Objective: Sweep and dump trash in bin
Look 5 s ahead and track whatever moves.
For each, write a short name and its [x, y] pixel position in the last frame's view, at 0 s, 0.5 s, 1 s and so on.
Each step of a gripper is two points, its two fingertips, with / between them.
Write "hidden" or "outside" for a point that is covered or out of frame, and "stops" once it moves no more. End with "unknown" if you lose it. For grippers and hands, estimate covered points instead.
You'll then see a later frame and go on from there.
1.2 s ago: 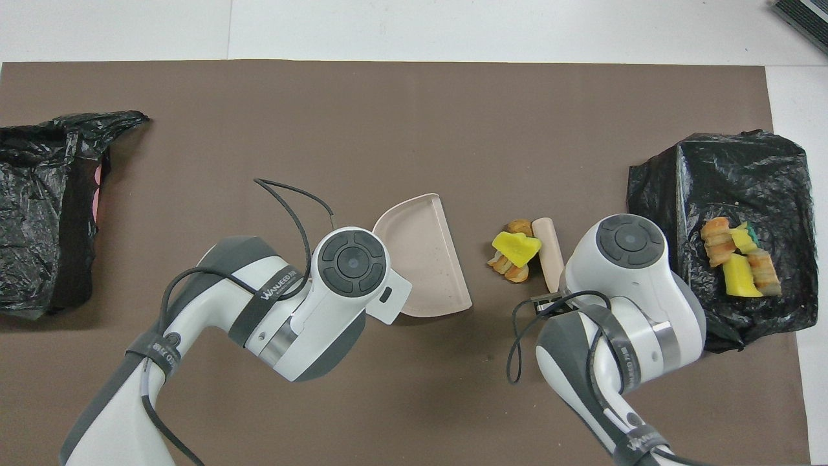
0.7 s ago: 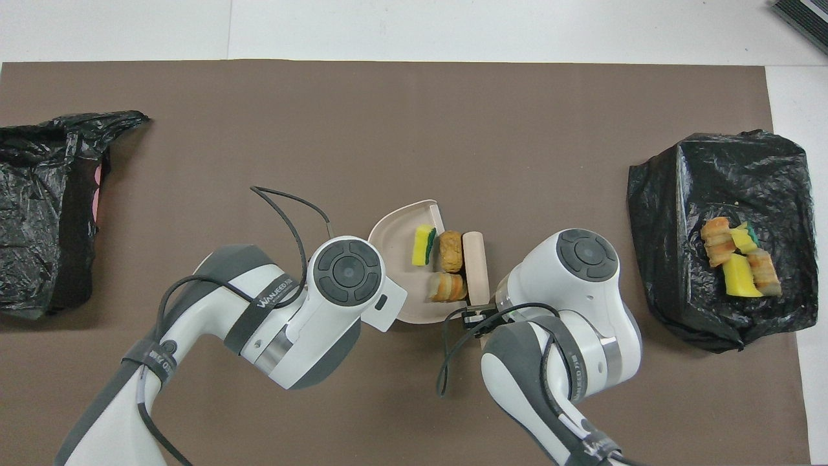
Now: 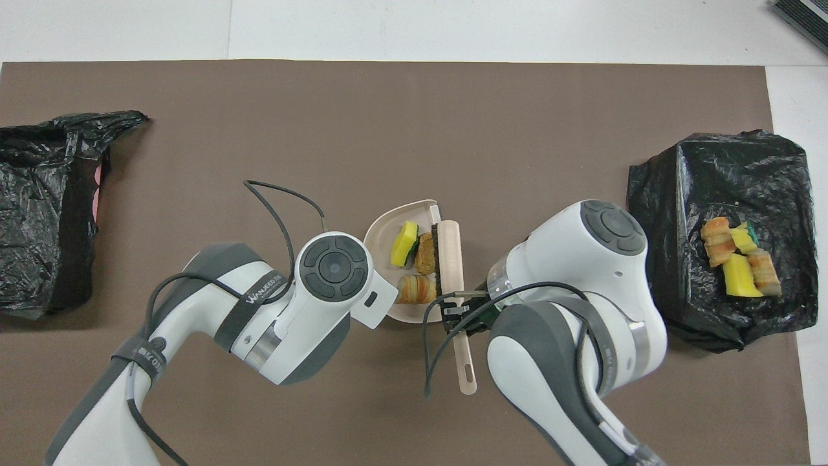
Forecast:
beige dustpan: [399, 263] [381, 254] [304, 222] [188, 200] [59, 187] [12, 214] hidden hidden hidden [49, 167] [113, 158]
beige hand brush: [455, 303] [520, 325] [483, 373] [443, 386] [427, 392] stops
yellow and green sponge: [405, 242] [385, 232] [310, 200] [188, 181] [40, 166] hidden hidden [1, 198] hidden hidden hidden
brown nugget: [426, 254] [404, 244] [331, 212] [213, 188] [72, 176] hidden hidden [18, 207] [18, 207] hidden hidden
striped bread roll: [415, 289] [393, 279] [321, 253] [212, 234] [75, 225] hidden hidden [4, 245] stops
robot's left gripper: [336, 286]/[333, 270] [314, 268]/[312, 252] [225, 238]/[224, 220] [94, 236]/[89, 218] outside outside outside outside outside outside outside
robot's right gripper: [466, 330]/[453, 331] [540, 359]/[524, 359] [496, 408]/[480, 408] [451, 419]/[437, 420] [435, 424]/[422, 424] [437, 430]/[423, 430] [441, 427]/[421, 427] [458, 396]/[408, 397] [506, 306]/[456, 303] [583, 244]/[527, 233] [669, 220]/[603, 206]

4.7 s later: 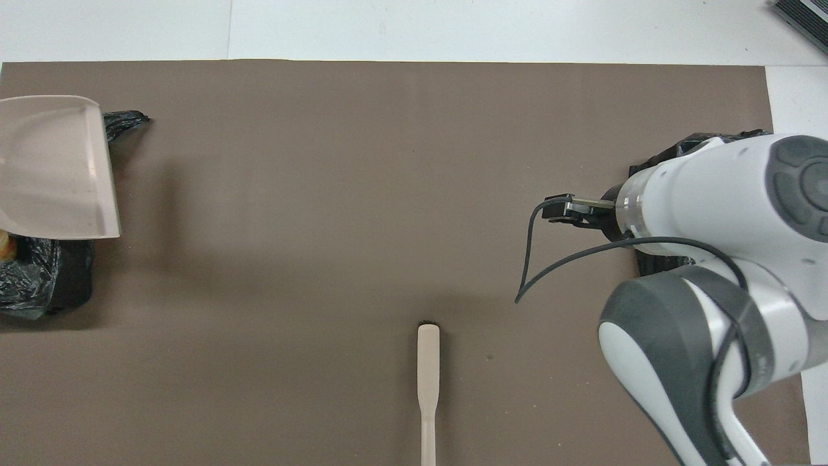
beige dustpan: [49, 167] [167, 150] [285, 150] [378, 170] [412, 176] [422, 180] stops
robot's left gripper: outside [75, 192]/[64, 175] [244, 212]/[228, 201] [359, 226]/[342, 221] [421, 239]/[405, 238] [435, 236]/[419, 236] [441, 227]/[396, 227] [344, 206]/[290, 206] [217, 216]/[152, 209] [105, 220]/[25, 213] [72, 207]/outside
robot's right gripper: [613, 227]/[553, 215] [708, 216]/[639, 200] [803, 231]/[730, 212] outside/[772, 232] [825, 256]/[754, 248] [795, 264]/[723, 257] [771, 297]/[696, 290] [808, 273]/[732, 266] [824, 250]/[749, 240] outside/[754, 235] outside/[755, 237]

